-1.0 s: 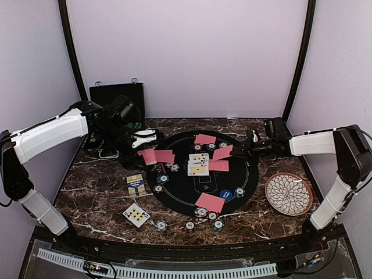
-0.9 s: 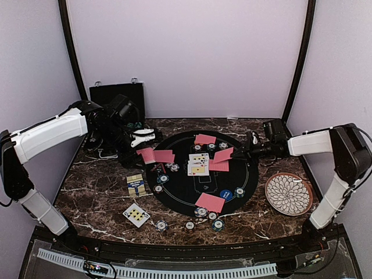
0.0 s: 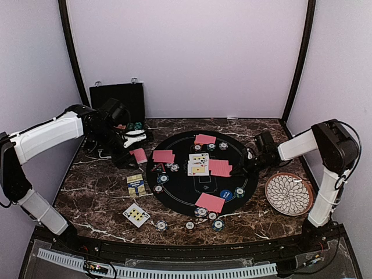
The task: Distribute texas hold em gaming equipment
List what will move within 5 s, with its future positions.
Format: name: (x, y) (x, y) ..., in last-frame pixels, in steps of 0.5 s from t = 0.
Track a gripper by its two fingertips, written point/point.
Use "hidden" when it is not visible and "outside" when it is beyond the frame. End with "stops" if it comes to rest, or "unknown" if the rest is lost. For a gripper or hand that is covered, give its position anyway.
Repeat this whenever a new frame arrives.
red-backed deck of cards: (138, 156) (131, 160) (120, 171) (110, 186) (117, 187) (119, 190) stops
left gripper: (137, 166)/(150, 139) (129, 171)/(142, 144) (117, 181)/(130, 156) (108, 195)/(122, 174) (115, 196)/(129, 173) (119, 196)/(133, 173) (118, 188)/(130, 161) (109, 160)/(110, 132) (110, 159)/(104, 132) (109, 162)/(101, 138) (107, 165)/(98, 145)
right gripper: (230, 174)/(231, 171) (230, 171)/(232, 166) (235, 167)/(237, 155) (234, 158)/(241, 145) (235, 157)/(242, 144) (235, 156)/(242, 143) (237, 153)/(245, 140) (260, 149)/(263, 140) (278, 154)/(282, 144) (281, 157)/(285, 147) (282, 161)/(286, 151)

